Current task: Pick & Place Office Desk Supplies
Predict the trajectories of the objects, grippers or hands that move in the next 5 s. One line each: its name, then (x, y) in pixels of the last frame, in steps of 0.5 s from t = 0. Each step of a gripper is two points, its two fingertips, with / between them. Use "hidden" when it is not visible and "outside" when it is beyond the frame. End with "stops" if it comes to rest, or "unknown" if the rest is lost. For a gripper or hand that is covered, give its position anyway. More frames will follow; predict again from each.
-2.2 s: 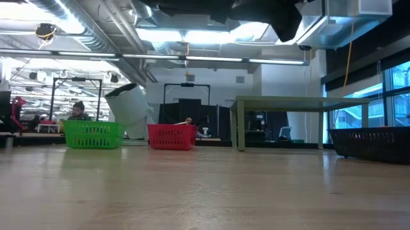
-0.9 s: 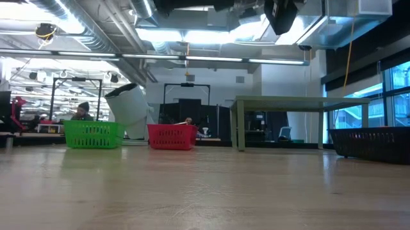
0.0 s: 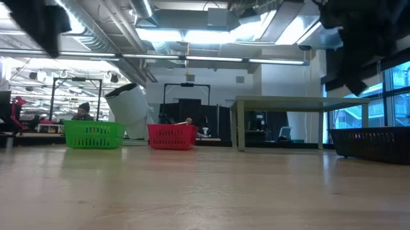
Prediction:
black oblong item: (352, 82) (394, 98) (397, 128) (389, 135) (388, 138) (388, 138) hidden hidden hidden hidden hidden
robot's left gripper: (57, 55)/(40, 32) outside outside outside outside outside outside outside outside outside (98, 5)/(98, 5)
robot's right gripper: (338, 79)/(338, 79) (379, 99)/(379, 99) (390, 129)/(390, 129) (380, 129)/(381, 129) (381, 129)/(384, 129) (376, 129)/(384, 129) (358, 124)/(366, 127) (361, 124)/(367, 127) (362, 124)/(368, 127) (360, 121)/(365, 126) (283, 48)/(285, 64)

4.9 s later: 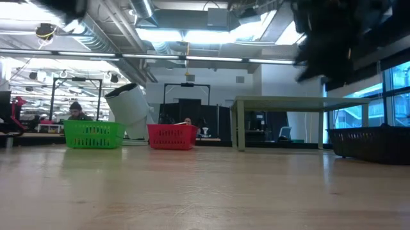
black looped item: hidden hidden (237, 6) (240, 6) (242, 6) (242, 6) (243, 6) (255, 12) (312, 42) (348, 76) (367, 106)
robot's left gripper: (74, 19)/(74, 19) (173, 13)/(173, 13) (246, 6)/(246, 6) outside outside outside outside outside (68, 35)/outside outside outside
robot's right gripper: (295, 67)/(298, 82) outside/(265, 3) outside outside outside outside outside outside (301, 47)/(301, 47) (337, 77)/(337, 77) (358, 108)/(358, 108)

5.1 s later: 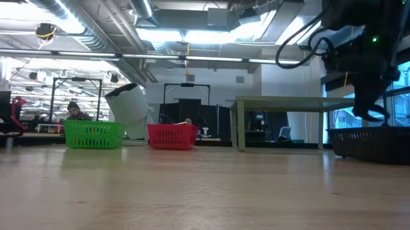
black looped item: (371, 112) (377, 122) (382, 127) (385, 132) stops
robot's right gripper: (359, 115)/(359, 115) (363, 124)/(363, 124) (369, 126)/(371, 126) (371, 125)/(376, 126) (371, 125)/(377, 125) (342, 96)/(348, 98) (321, 80)/(325, 88) outside outside outside outside

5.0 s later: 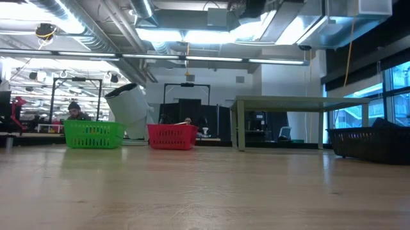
orange cable: hidden hidden hidden hidden hidden (348, 70) (379, 105) (387, 128) hidden hidden hidden
robot's left gripper: outside outside outside outside (175, 24)/(178, 14) (142, 70)/(145, 69) (114, 81)/(114, 83) (110, 81)/(110, 84) (116, 78)/(116, 80) (159, 56)/(160, 50) (188, 10)/outside
robot's right gripper: outside outside outside outside (269, 48)/(269, 48) (337, 79)/(337, 79) (373, 114)/(373, 114) (380, 122)/(381, 121) (381, 110)/(384, 106) (401, 99)/(396, 101) outside

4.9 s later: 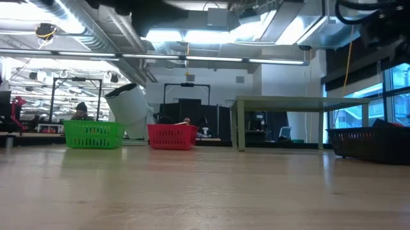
black plastic basket: (375, 145) (375, 145) (375, 145) (375, 145) (380, 145) (391, 136) (387, 104) (370, 54) (350, 56) (329, 66) (323, 74)
robot's left gripper: (188, 15)/outside (180, 32)/(177, 19) (180, 32)/(174, 19) (179, 33)/(174, 20) (179, 32)/(174, 19) (179, 33)/(173, 20) (177, 38)/(171, 24) (177, 36)/(170, 22) (176, 34)/(168, 21) (176, 35)/(167, 22) (174, 38)/(165, 26)
robot's right gripper: outside outside outside/(407, 119) outside outside outside (402, 110)/(402, 110) (382, 51)/(382, 51) (346, 66)/(346, 66) (331, 75)/(331, 75) (323, 76)/(323, 76)

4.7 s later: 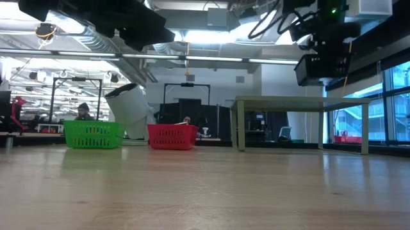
black plastic basket: (322, 70) (323, 76) (324, 82) (327, 86) (333, 86) (334, 86) (333, 86) (333, 85) stops
robot's right gripper: (325, 75)/(325, 75) (321, 77)/(321, 77) (327, 94)/(327, 94) (329, 95)/(329, 95) (334, 95)/(332, 95) (332, 95)/(332, 95) (337, 94)/(337, 94) (334, 93)/(334, 94) (336, 93)/(332, 95) (328, 80)/(324, 82) (329, 73)/(326, 76)

